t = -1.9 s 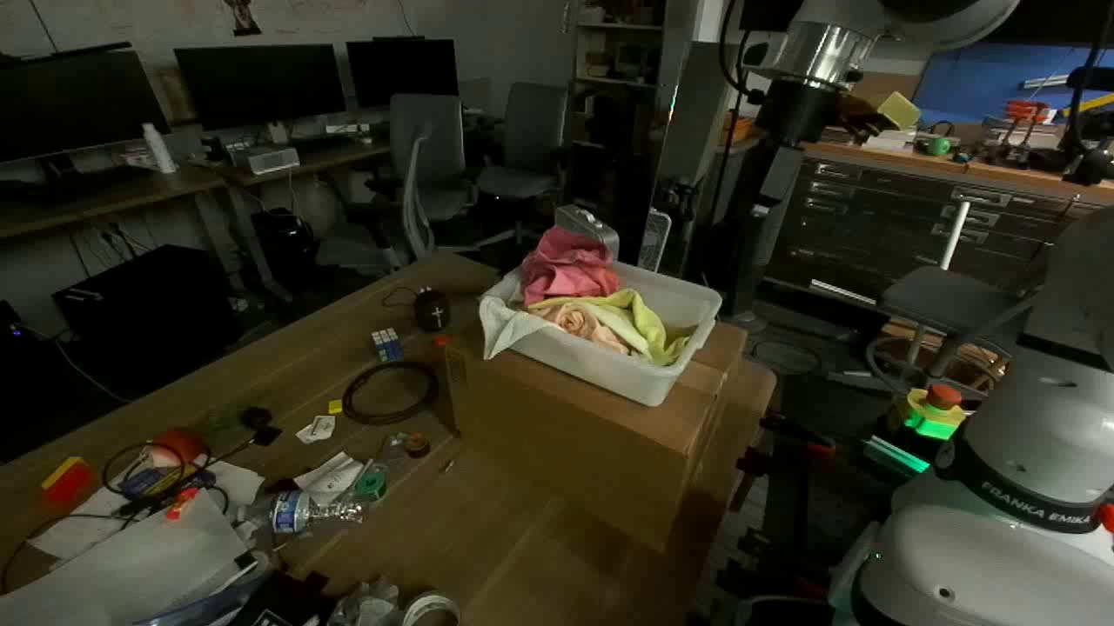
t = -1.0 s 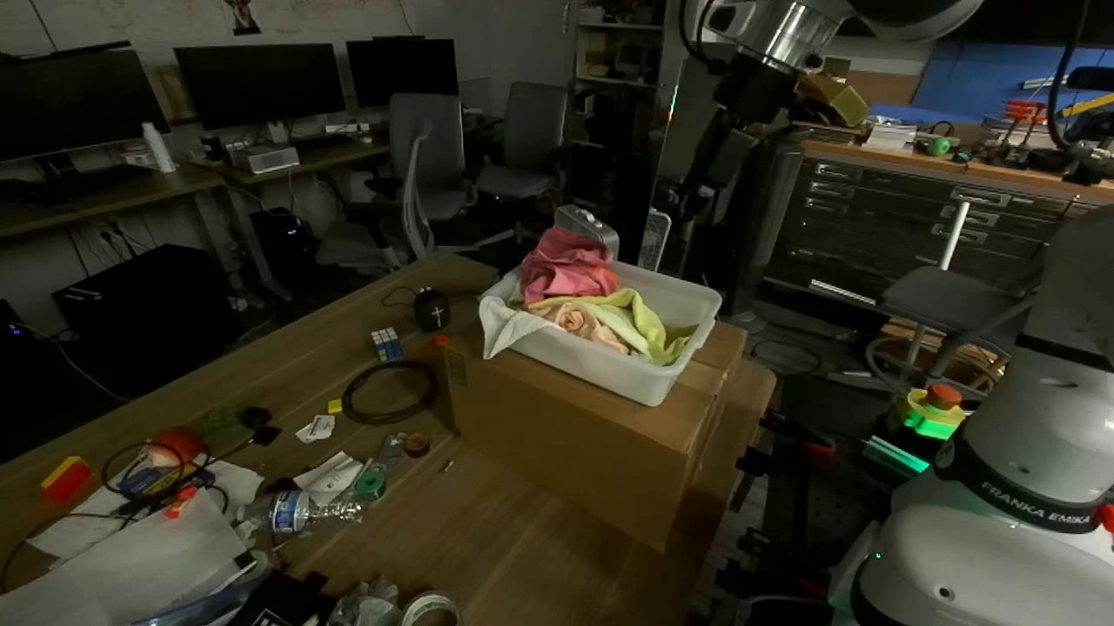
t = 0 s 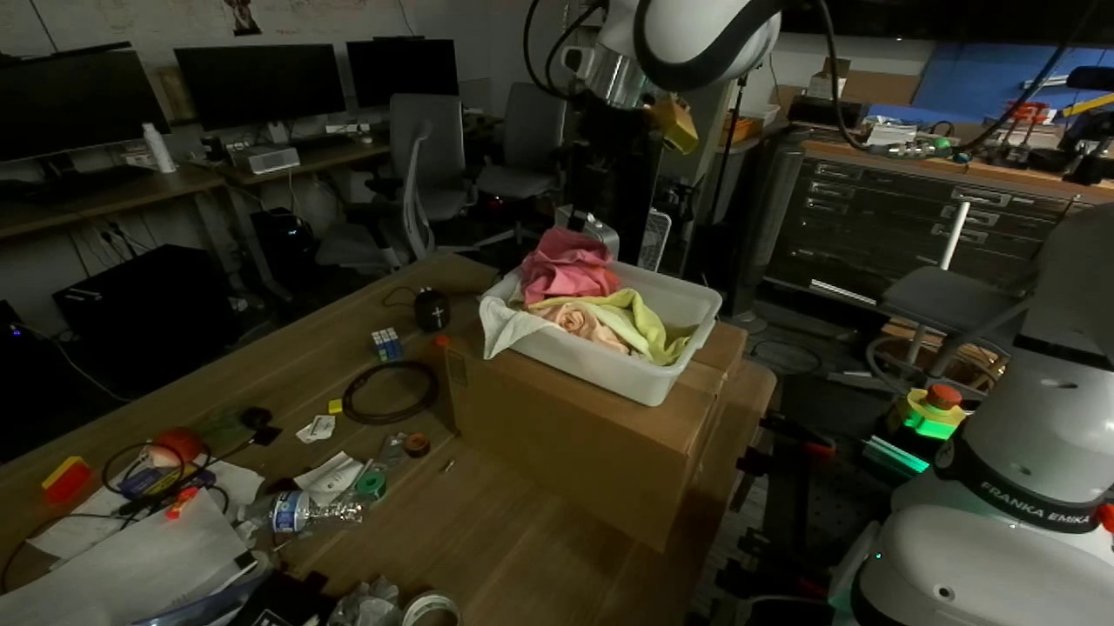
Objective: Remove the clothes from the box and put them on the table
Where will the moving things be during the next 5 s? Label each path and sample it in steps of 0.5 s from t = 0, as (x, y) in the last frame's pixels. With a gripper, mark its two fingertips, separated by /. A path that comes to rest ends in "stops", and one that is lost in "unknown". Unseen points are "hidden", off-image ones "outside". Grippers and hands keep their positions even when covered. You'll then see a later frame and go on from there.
pink shirt: (567, 270) (567, 270) (567, 270) (567, 272) (567, 274) (566, 267) (563, 251) (566, 195) (561, 210) (561, 276) (554, 348)
gripper: (580, 201)/(575, 228) (581, 238)/(574, 264) (577, 254)/(569, 279) (578, 261)/(570, 287) (577, 272)/(571, 285) (572, 272)/(571, 274) (568, 224)/(566, 227) (580, 133)/(578, 135) (581, 91)/(579, 92) (562, 199)/(561, 202) (539, 269)/(539, 273)

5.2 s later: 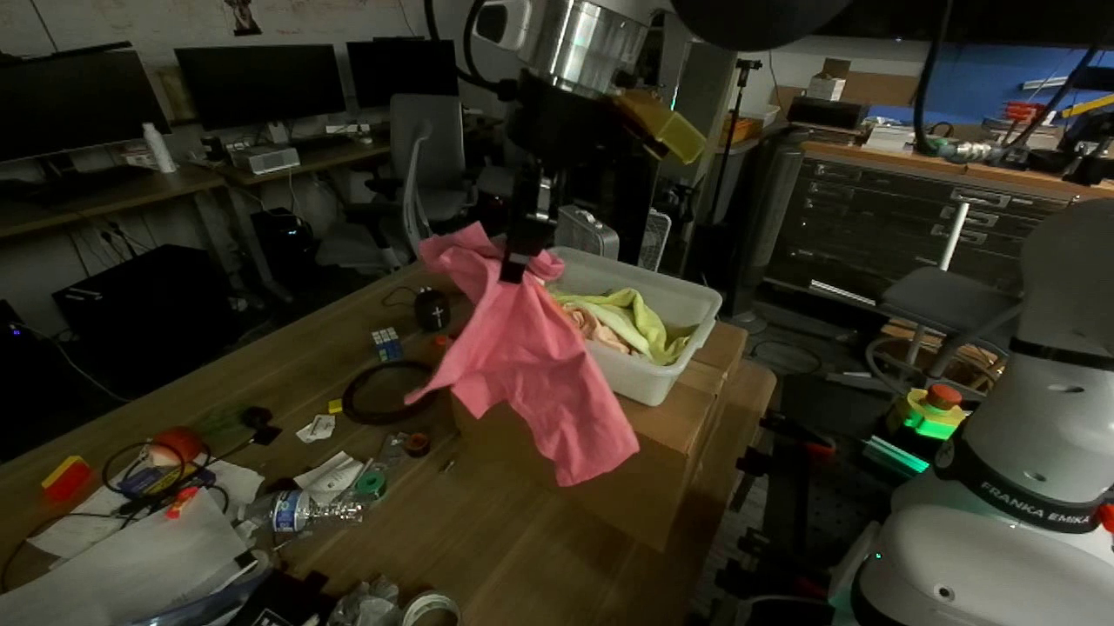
pink shirt: (526, 353) (465, 393) (486, 567) stops
peach shirt: (581, 327) (581, 327) (581, 327) (581, 327) (581, 327) (581, 326) (581, 325) (581, 330) (580, 332) (572, 323) (554, 295)
yellow-green cloth: (623, 320) (623, 320) (623, 320) (623, 320) (623, 320) (623, 316) (623, 311) (623, 315) (622, 321) (615, 317) (599, 286)
pale green towel: (588, 315) (588, 315) (588, 315) (588, 315) (588, 315) (590, 314) (592, 313) (590, 316) (589, 317) (581, 308) (561, 275)
gripper: (505, 272)/(505, 276) (469, 274)/(465, 283) (511, 277)/(506, 309) (572, 275)/(561, 304) (605, 297)/(589, 322) (613, 296)/(594, 323) (614, 279)/(594, 310) (608, 293)/(588, 324) (602, 316)/(588, 335) (589, 314)/(585, 319) (573, 271)/(569, 275)

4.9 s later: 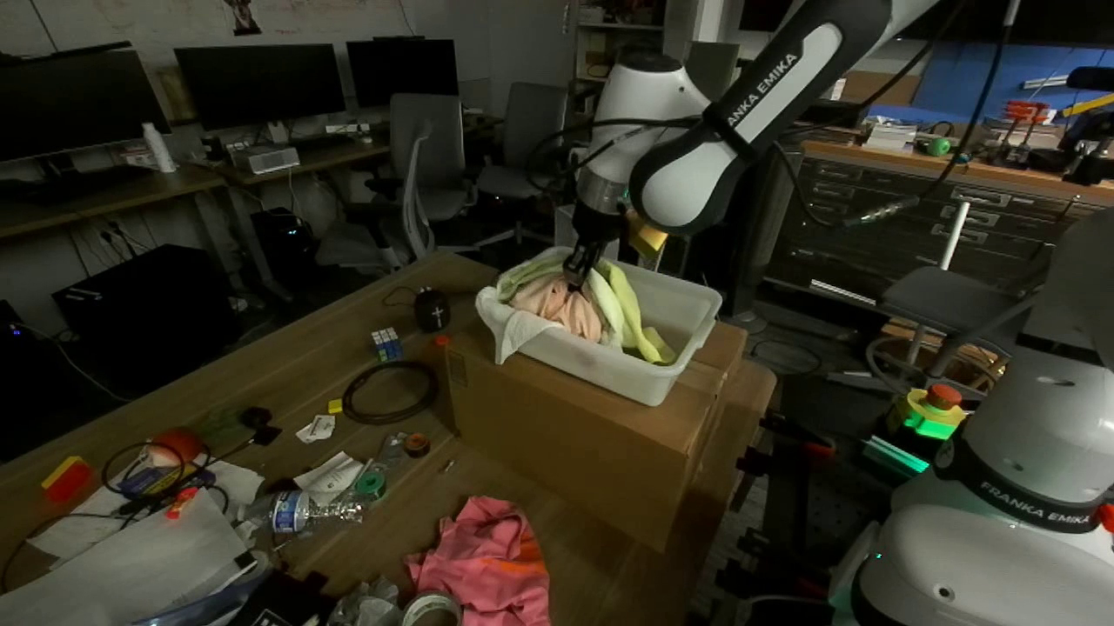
peach shirt: (560, 309) (538, 256) (515, 206) (483, 185) (423, 206) (379, 277) (395, 399) (431, 571) (433, 584) stops
yellow-green cloth: (604, 303) (583, 241) (562, 184) (538, 157) (488, 159) (452, 205) (450, 312) (456, 472) (456, 485) stops
pale green towel: (567, 292) (544, 230) (519, 172) (485, 145) (415, 156) (350, 215) (375, 348) (417, 512) (420, 523) stops
white towel: (526, 323) (537, 307) (545, 291) (533, 286) (510, 309) (495, 422) (503, 470) (525, 527) stops
gripper: (577, 286)/(573, 291) (566, 219)/(561, 223) (556, 149)/(550, 152) (532, 119)/(526, 123) (473, 122)/(467, 127) (425, 174)/(420, 179) (428, 184)/(421, 190) (463, 188)/(447, 218) (596, 226)/(599, 264) (685, 223)/(704, 253) (702, 203)/(713, 231)

